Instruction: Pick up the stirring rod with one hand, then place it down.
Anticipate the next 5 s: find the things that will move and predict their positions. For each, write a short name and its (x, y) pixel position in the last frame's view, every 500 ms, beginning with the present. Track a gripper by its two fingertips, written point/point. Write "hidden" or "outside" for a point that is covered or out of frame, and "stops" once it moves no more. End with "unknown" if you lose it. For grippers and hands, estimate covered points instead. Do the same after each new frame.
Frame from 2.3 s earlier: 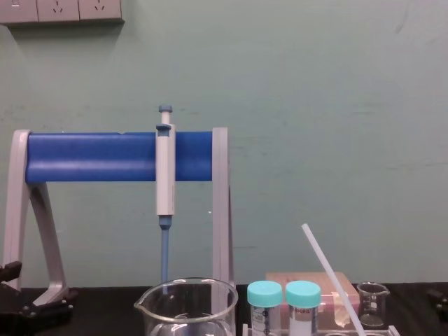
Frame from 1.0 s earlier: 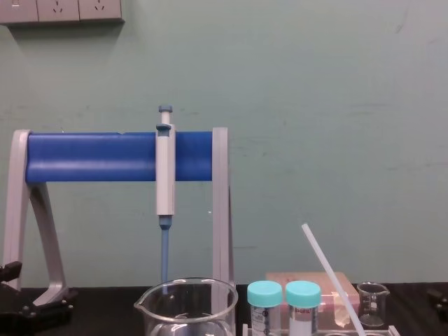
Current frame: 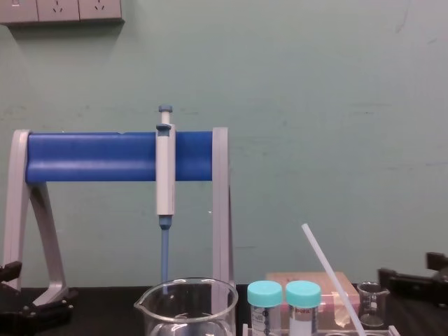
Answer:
white stirring rod: (349, 308) (349, 308) (349, 308) (349, 308) (349, 308) (349, 308) (352, 302) (356, 296) (357, 275) (366, 234) (391, 206)
right gripper: (381, 278)/(429, 261) (335, 266)/(379, 248) (303, 260)/(345, 242) (292, 263)/(336, 246) (291, 263)/(335, 247) (297, 261)/(328, 250) (306, 252)/(328, 244) (315, 242)/(328, 238) (322, 217)/(330, 214) (334, 171)/(343, 168) (358, 143)/(367, 139)

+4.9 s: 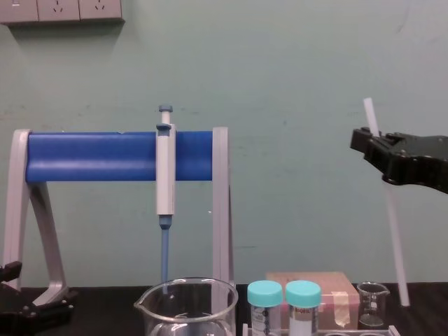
white stirring rod: (386, 202) (408, 219) (406, 223) (405, 225) (406, 225) (407, 225) (407, 225) (396, 225) (386, 224) (374, 231) (359, 249)
right gripper: (354, 139)/(363, 136) (372, 157)/(382, 153) (370, 160)/(379, 156) (369, 162)/(378, 158) (369, 162)/(379, 158) (371, 162)/(380, 158) (370, 162)/(379, 159) (363, 162)/(372, 159) (356, 162)/(365, 159) (345, 169)/(354, 166) (330, 188)/(338, 185)

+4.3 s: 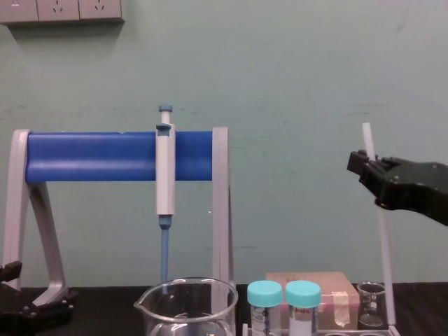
white stirring rod: (379, 224) (365, 242) (351, 260) (354, 284) (356, 294) (352, 293) (351, 302) (350, 307) stops
right gripper: (351, 162)/(361, 159) (336, 180)/(345, 178) (321, 199)/(329, 197) (323, 225)/(331, 223) (323, 236)/(332, 234) (318, 235)/(337, 231) (307, 237)/(344, 229) (315, 245)/(361, 234) (350, 262)/(395, 250) (386, 278)/(428, 266) (407, 288)/(447, 275)

